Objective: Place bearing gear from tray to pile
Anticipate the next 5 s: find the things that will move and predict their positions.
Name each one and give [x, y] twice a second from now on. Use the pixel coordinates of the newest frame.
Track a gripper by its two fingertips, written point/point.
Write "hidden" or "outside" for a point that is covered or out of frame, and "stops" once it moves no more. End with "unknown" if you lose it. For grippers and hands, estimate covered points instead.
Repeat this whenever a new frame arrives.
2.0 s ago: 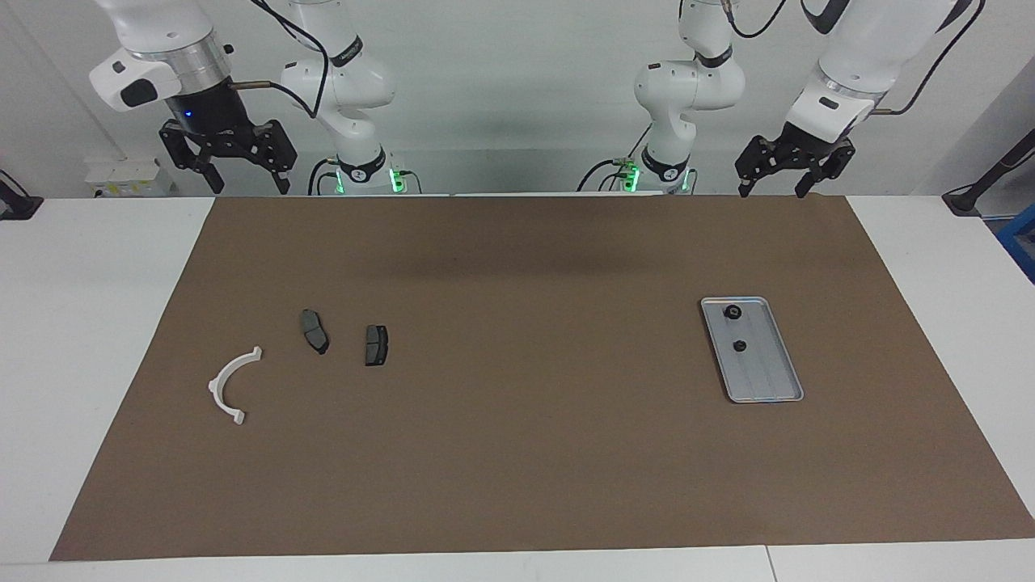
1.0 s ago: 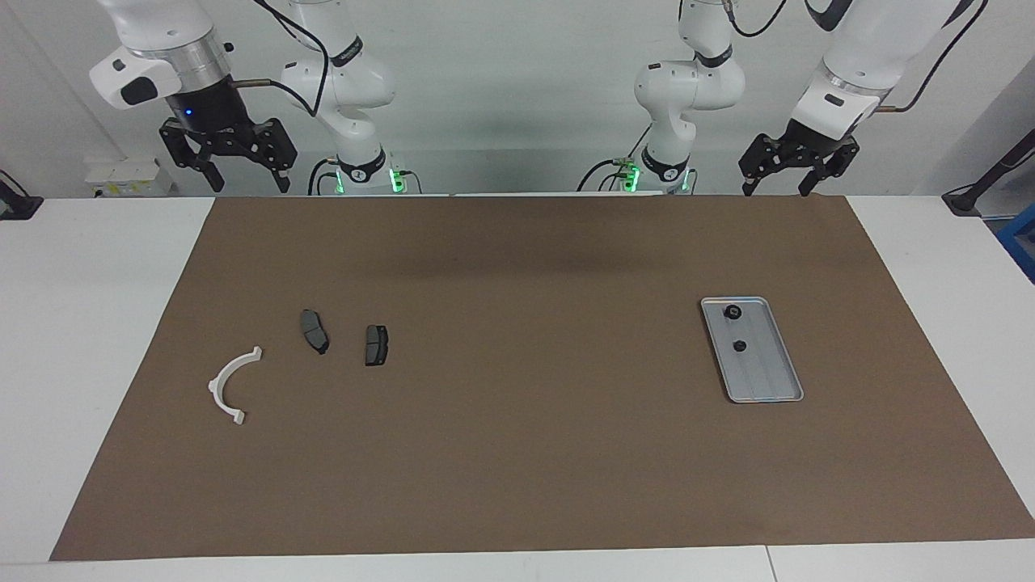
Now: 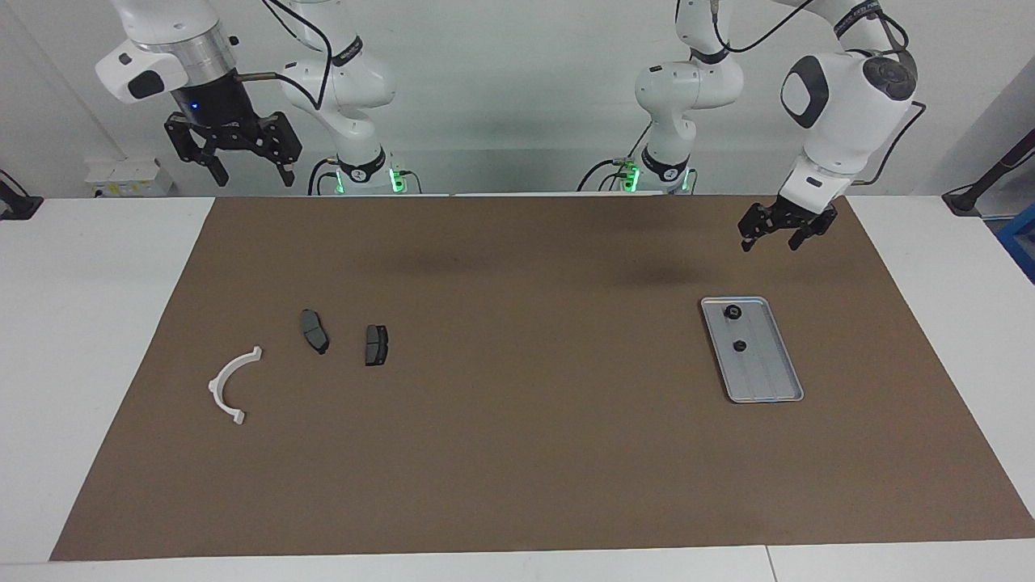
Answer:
robot's left gripper: [750, 246]/[794, 244] [735, 262]/[779, 260] [728, 283]/[770, 281] [728, 293]/[770, 290] [726, 302]/[768, 299] [724, 304]/[764, 302] [720, 302]/[757, 300] [717, 301]/[754, 299] [717, 305]/[753, 303] [717, 307]/[753, 305] [724, 309]/[743, 308]

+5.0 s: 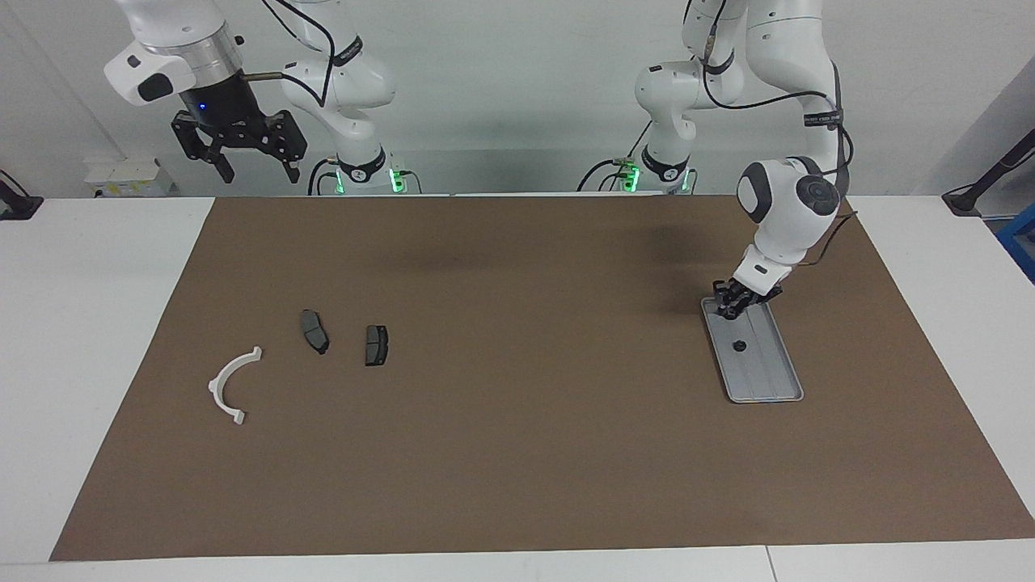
larger black bearing gear: [731, 312] [740, 308] [647, 295] [559, 290] [540, 310] [538, 319] stops
robot's left gripper: [725, 309]/[742, 309] [739, 306]/[755, 305] [628, 294]/[645, 292] [550, 293]/[566, 291] [533, 315]/[548, 313] [531, 321]/[546, 319] [530, 326]/[545, 324] [524, 325]/[564, 319] [647, 330]/[694, 324] [747, 343]/[795, 340] [732, 348]/[777, 345]
robot's right gripper: [232, 178]/[293, 178] [226, 178]/[287, 179] [225, 178]/[285, 179] [221, 178]/[282, 179] [220, 178]/[281, 180] [226, 184]/[286, 186] [234, 195]/[293, 197] [249, 201]/[307, 202] [291, 212]/[347, 215] [405, 260]/[455, 265] [478, 299]/[523, 309]

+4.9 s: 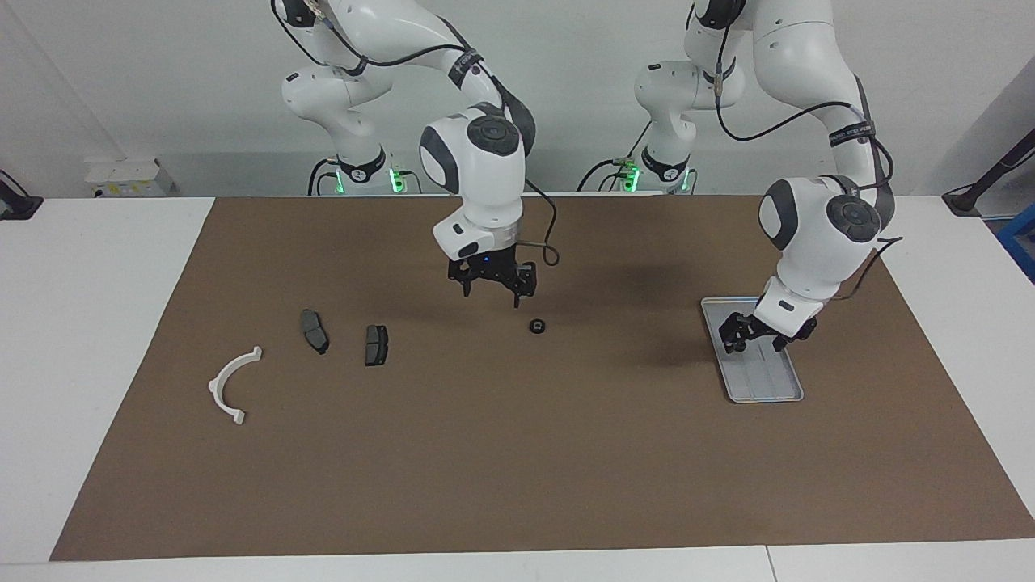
larger black bearing gear: [537, 327] [537, 327] [537, 327] [537, 327] [537, 327] [537, 327] [541, 327] [540, 328] [463, 328] [293, 354] [274, 388]
smaller black bearing gear: [739, 346] [739, 346] [739, 346] [739, 346] [739, 346] [739, 346] [745, 346] [689, 336] [662, 333] [580, 312] [555, 320]
robot's left gripper: [733, 349]/[778, 346] [741, 343]/[786, 341] [743, 343]/[787, 341] [731, 342]/[774, 340] [732, 342]/[770, 340] [737, 344]/[759, 343] [743, 347]/[754, 347] [688, 337]/[700, 336] [666, 337]/[678, 335] [570, 313]/[581, 311] [551, 326]/[561, 324]
robot's right gripper: [470, 295]/[515, 305] [522, 323]/[565, 335] [529, 333]/[571, 346] [525, 320]/[564, 334] [523, 318]/[559, 329] [529, 322]/[555, 329] [535, 324]/[551, 328] [534, 325]/[549, 329] [468, 327]/[485, 330] [272, 351]/[293, 349] [268, 388]/[287, 386]

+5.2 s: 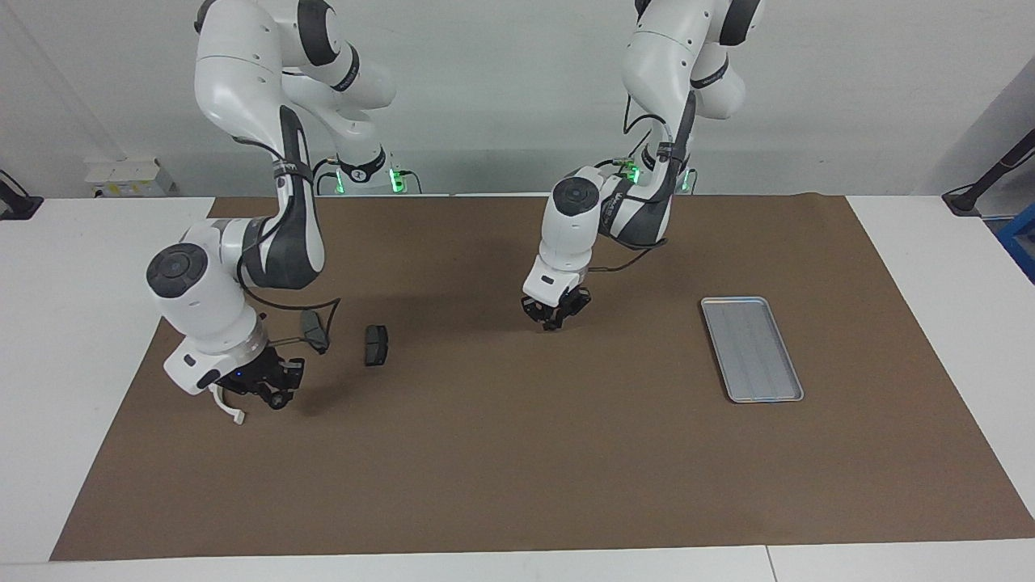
larger black bearing gear: [278, 401] [283, 409] [289, 418] stops
smaller black bearing gear: [550, 325] [547, 326] [544, 327] [542, 328] [542, 328] [542, 328] [542, 328] [542, 328] [541, 328] [539, 329] [529, 333]
robot's left gripper: [547, 328]/[558, 326] [539, 330]/[549, 328] [539, 338]/[577, 330] [689, 331]/[739, 323] [789, 218]/[844, 211] [775, 217]/[831, 211] [766, 211]/[821, 206] [760, 208]/[815, 203] stops
robot's right gripper: [270, 397]/[289, 395] [282, 413]/[300, 413] [285, 419]/[303, 419] [259, 405]/[308, 405] [386, 326]/[435, 340] [495, 311]/[538, 328] [528, 315]/[570, 328] [522, 322]/[561, 333] [529, 324]/[554, 330] [534, 327]/[545, 330] [528, 330]/[538, 333]

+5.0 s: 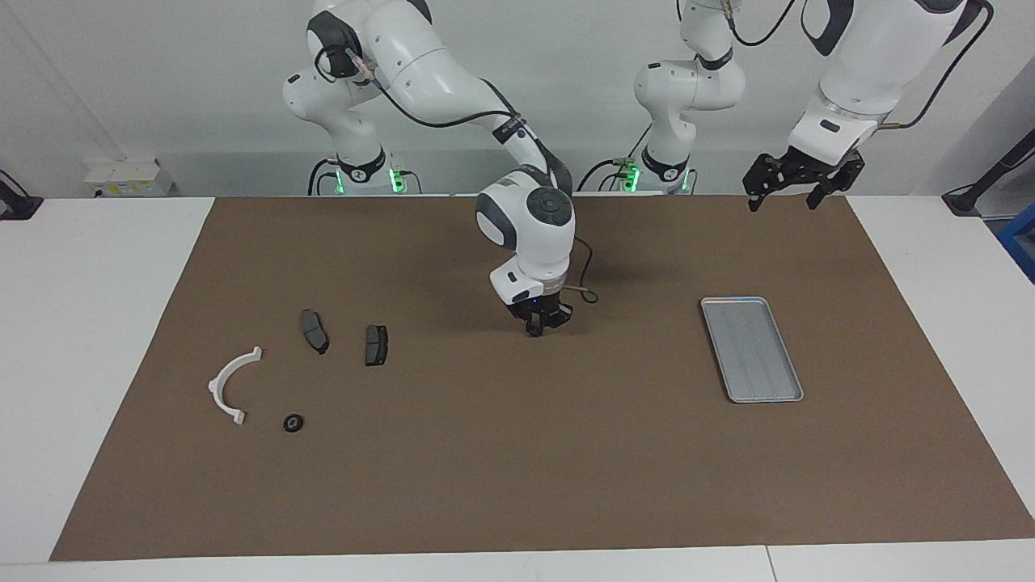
smaller black bearing gear: [534, 331] [418, 362] [342, 394] [336, 407] stops
robot's right gripper: [529, 330]/[539, 333] [413, 360]/[426, 361] [316, 396]/[329, 396] [331, 408]/[343, 407] [329, 410]/[348, 410] [308, 399]/[357, 399] [295, 386]/[346, 386] [284, 382]/[335, 383] [254, 294]/[310, 296] [241, 187]/[301, 188] [247, 184]/[305, 186]

